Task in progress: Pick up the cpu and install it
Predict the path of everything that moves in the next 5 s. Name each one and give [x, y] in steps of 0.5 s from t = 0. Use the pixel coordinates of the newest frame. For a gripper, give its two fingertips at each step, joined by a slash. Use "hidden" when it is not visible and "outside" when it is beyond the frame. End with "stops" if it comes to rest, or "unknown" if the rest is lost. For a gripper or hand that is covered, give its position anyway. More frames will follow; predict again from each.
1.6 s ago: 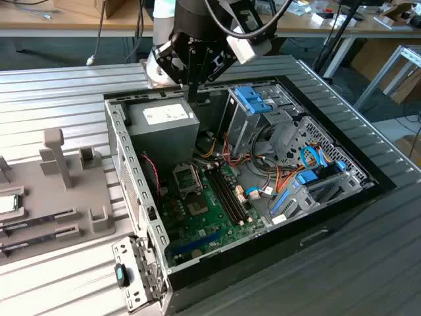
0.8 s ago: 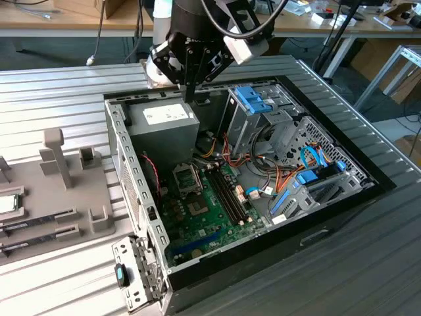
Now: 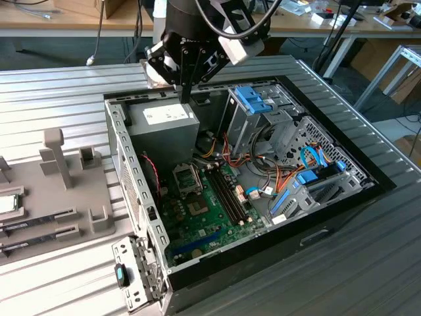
gripper: [184, 100]/[183, 100] [182, 100]/[182, 100] [181, 100]/[180, 100] [180, 100]/[180, 100] [179, 100]/[179, 100] [178, 101]/[178, 101] [177, 101]/[176, 101] [176, 101]/[175, 101] [175, 101]/[175, 101] stops

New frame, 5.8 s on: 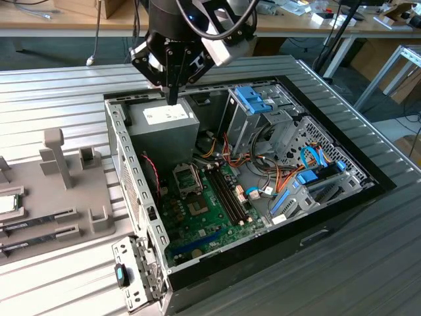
gripper: [171, 101]/[171, 101] [170, 102]/[170, 102] [168, 102]/[167, 102] [165, 102]/[165, 102] [164, 102]/[163, 102] [162, 102]/[162, 102] [161, 103]/[161, 103] [159, 103]/[159, 103] [158, 103]/[157, 103] stops

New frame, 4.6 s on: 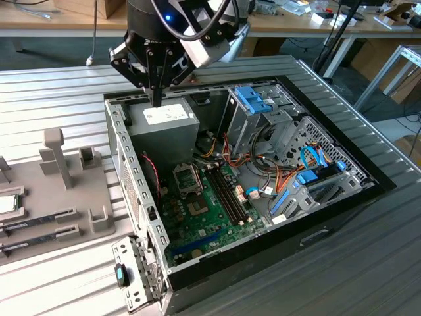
gripper: [156, 103]/[156, 103] [154, 103]/[154, 103] [153, 104]/[152, 104] [151, 104]/[151, 104] [150, 104]/[149, 104] [148, 104]/[147, 104] [146, 104]/[145, 105] [144, 105]/[143, 105] [142, 105]/[142, 105] [140, 105]/[140, 105] [138, 105]/[137, 105]

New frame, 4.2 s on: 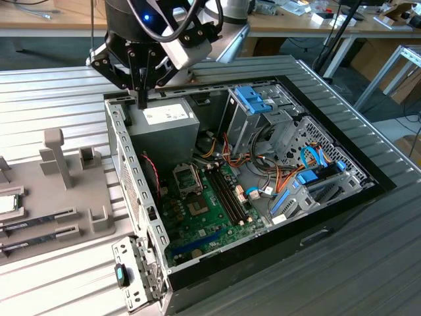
gripper: [141, 105]/[141, 105] [139, 105]/[139, 105] [137, 106]/[137, 106] [134, 106]/[133, 106] [132, 106]/[131, 106] [129, 106]/[129, 107] [127, 107]/[127, 107] [125, 107]/[124, 107] [122, 107]/[122, 107] [119, 108]/[119, 108] [117, 108]/[116, 108]

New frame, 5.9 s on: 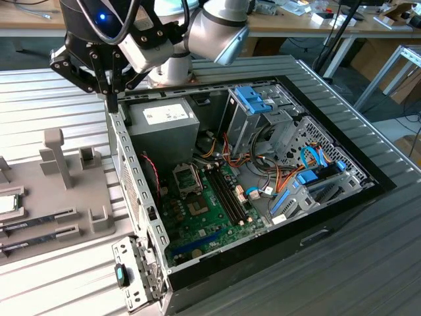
gripper: [112, 109]/[112, 109] [110, 109]/[110, 109] [108, 109]/[108, 109] [107, 109]/[106, 109] [105, 110]/[104, 110] [102, 110]/[102, 110] [99, 110]/[99, 110] [96, 111]/[96, 111] [94, 111]/[94, 111] [91, 111]/[90, 111] [87, 112]/[86, 112]

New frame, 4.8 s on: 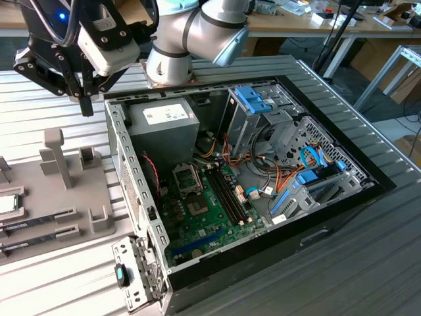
gripper: [88, 112]/[87, 112] [85, 112]/[85, 112] [81, 113]/[81, 113] [80, 113]/[79, 113] [77, 116]/[76, 116] [72, 117]/[72, 117] [68, 118]/[67, 118] [63, 119]/[63, 119] [59, 119]/[58, 119] [54, 120]/[54, 120] [50, 120]/[50, 120]

